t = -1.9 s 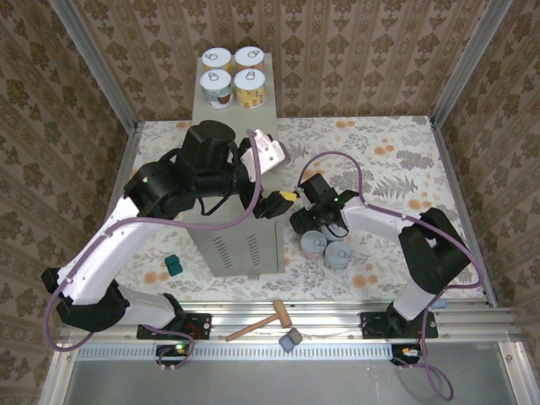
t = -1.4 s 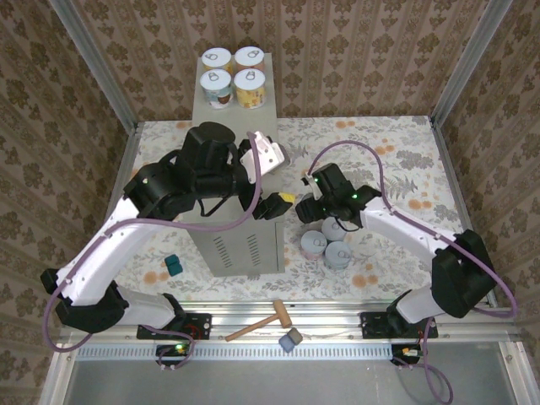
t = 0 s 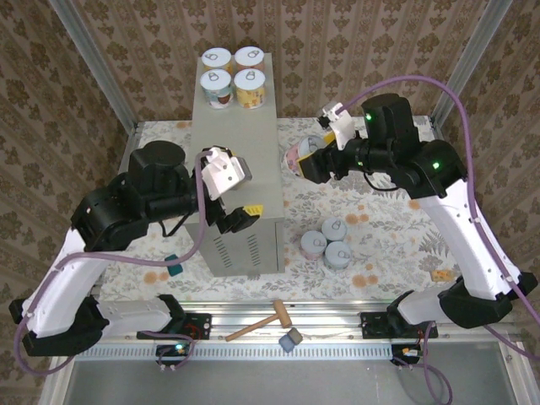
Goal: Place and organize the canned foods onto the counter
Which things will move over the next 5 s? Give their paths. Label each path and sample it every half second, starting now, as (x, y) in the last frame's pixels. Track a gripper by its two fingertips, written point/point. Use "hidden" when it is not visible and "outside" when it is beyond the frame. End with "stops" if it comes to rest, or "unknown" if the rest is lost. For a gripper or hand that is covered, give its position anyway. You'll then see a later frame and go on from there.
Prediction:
pink can: (304, 156) (284, 158) (264, 161) (261, 163) (261, 163) (264, 163) (263, 163) (260, 158) (249, 149) (237, 140) (235, 135)
robot's left gripper: (241, 165)/(260, 206) (230, 172)/(250, 213) (220, 176)/(241, 218) (218, 175)/(240, 216) (225, 168)/(248, 208) (240, 153)/(265, 186) (245, 144)/(270, 174) (245, 141)/(268, 165) (234, 137)/(255, 157) (206, 132)/(231, 147) (213, 129)/(240, 147)
robot's right gripper: (300, 161)/(318, 145) (274, 167)/(291, 148) (253, 169)/(271, 145) (248, 169)/(267, 145) (241, 163)/(266, 134) (289, 171)/(319, 140) (301, 190)/(328, 159) (294, 197)/(318, 164) (287, 195)/(311, 162) (276, 191)/(299, 159) (274, 189)/(298, 157)

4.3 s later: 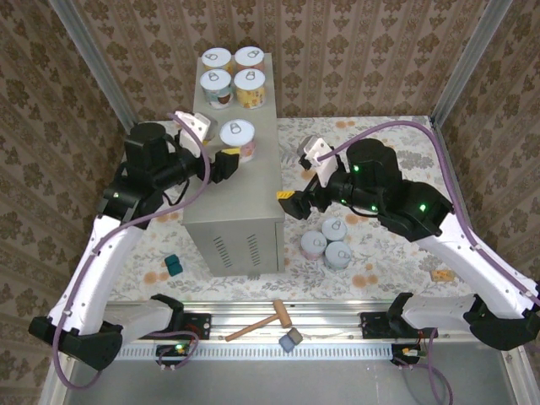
pink can: (238, 141) (235, 138) (235, 132) (230, 127) (230, 127) (228, 124) (222, 123) (216, 123) (215, 120) stops
robot's left gripper: (215, 135)/(238, 151) (208, 131)/(237, 149) (219, 126)/(244, 141) (215, 124)/(237, 136) (208, 121)/(237, 137) (220, 121)/(242, 132) (211, 127)/(232, 137) (203, 125)/(225, 134) (208, 117)/(229, 127) (206, 115)/(231, 127) (201, 122)/(228, 134)
robot's right gripper: (279, 192)/(303, 160) (274, 189)/(298, 158) (277, 192)/(300, 161) (277, 192)/(300, 160) (273, 191)/(296, 160) (273, 190)/(297, 159) (270, 191)/(292, 160) (264, 189)/(286, 157) (262, 189)/(284, 158) (262, 189)/(284, 158) (256, 177)/(279, 146)

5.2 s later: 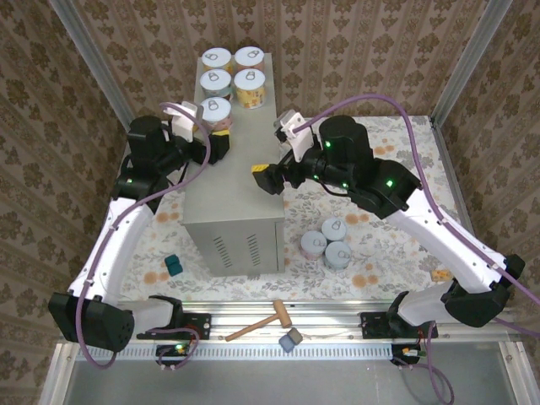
robot's left gripper: (202, 121)/(227, 133) (205, 119)/(227, 130) (205, 118)/(227, 128) (205, 116)/(226, 127) (204, 115)/(226, 126) (204, 115)/(227, 126) (202, 114)/(228, 126) (177, 122)/(210, 133) (144, 127)/(181, 129) (145, 126)/(179, 124) (158, 127)/(193, 131)
robot's right gripper: (255, 167)/(281, 138) (255, 162)/(283, 136) (259, 163)/(288, 139) (264, 162)/(293, 139) (266, 164)/(296, 141) (267, 163)/(297, 141) (268, 165)/(298, 143) (268, 159)/(298, 137) (260, 144)/(292, 124) (250, 135)/(282, 119) (270, 134)/(304, 119)

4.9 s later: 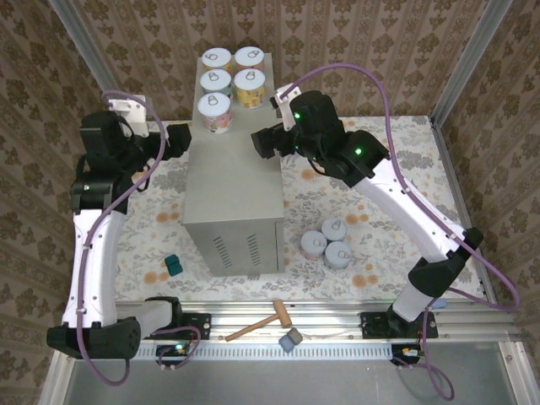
teal can: (333, 232) (333, 232) (333, 232) (333, 232) (330, 227) (324, 209) (326, 207) (330, 196) (329, 148) (302, 144) (281, 149)
robot's left gripper: (149, 125)/(184, 126) (208, 143)/(236, 163) (253, 163)/(274, 192) (270, 170)/(288, 202) (272, 173)/(290, 206) (267, 170)/(287, 203) (265, 168)/(285, 202) (261, 166)/(282, 201) (230, 164)/(254, 201) (210, 164)/(237, 199) (207, 158)/(235, 186)
robot's right gripper: (260, 132)/(294, 117) (313, 155)/(350, 145) (328, 203)/(362, 201) (323, 220)/(354, 222) (321, 223)/(346, 226) (317, 200)/(340, 202) (317, 204)/(342, 205) (320, 197)/(343, 198) (318, 142)/(344, 138) (291, 142)/(314, 130) (269, 156)/(290, 142)

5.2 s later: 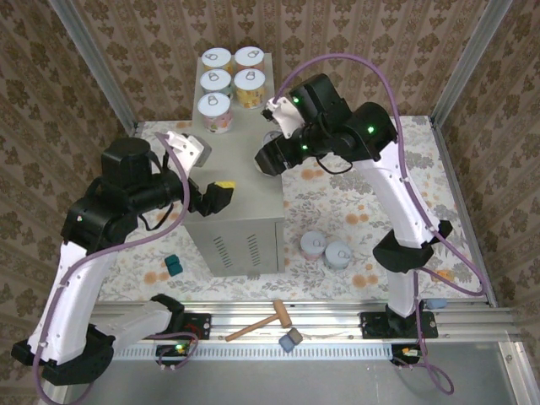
teal can: (273, 153) (262, 155) (252, 155) (252, 154) (253, 153) (254, 143) (255, 134) (252, 119) (250, 115) stops
robot's left gripper: (206, 157)/(233, 184) (196, 149)/(226, 173) (195, 147)/(225, 169) (195, 146)/(225, 167) (196, 147)/(225, 168) (196, 149)/(226, 169) (194, 149)/(224, 169) stops
robot's right gripper: (261, 160)/(282, 145) (248, 163)/(269, 146) (239, 161)/(260, 144) (235, 164)/(260, 143) (249, 172)/(276, 149) (239, 168)/(263, 149) (246, 144)/(269, 132) (246, 126)/(268, 115) (243, 121)/(265, 111) (241, 122)/(267, 110) (254, 138)/(286, 122)

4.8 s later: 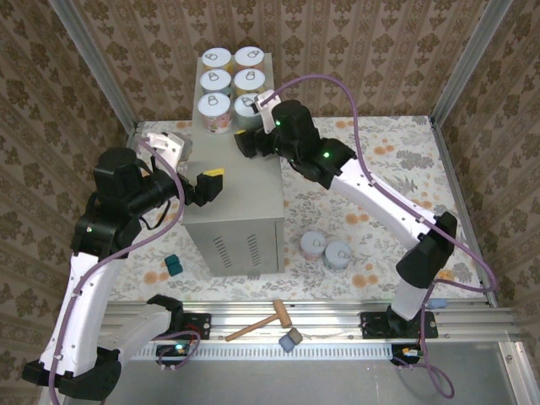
robot's left gripper: (192, 150)/(222, 170) (191, 149)/(222, 169) (190, 148)/(221, 167) (190, 148)/(221, 167) (190, 148)/(221, 167) (190, 148)/(221, 167) (194, 148)/(224, 167) (226, 153)/(250, 179) (255, 162)/(276, 193) (258, 167)/(280, 199) (261, 166)/(283, 198)
robot's right gripper: (242, 131)/(273, 116) (266, 146)/(299, 131) (276, 145)/(310, 131) (275, 134)/(309, 123) (276, 126)/(310, 116) (274, 123)/(308, 114) (276, 124)/(310, 116) (320, 146)/(357, 143) (327, 207)/(359, 206) (303, 233)/(332, 226) (299, 240)/(327, 230)

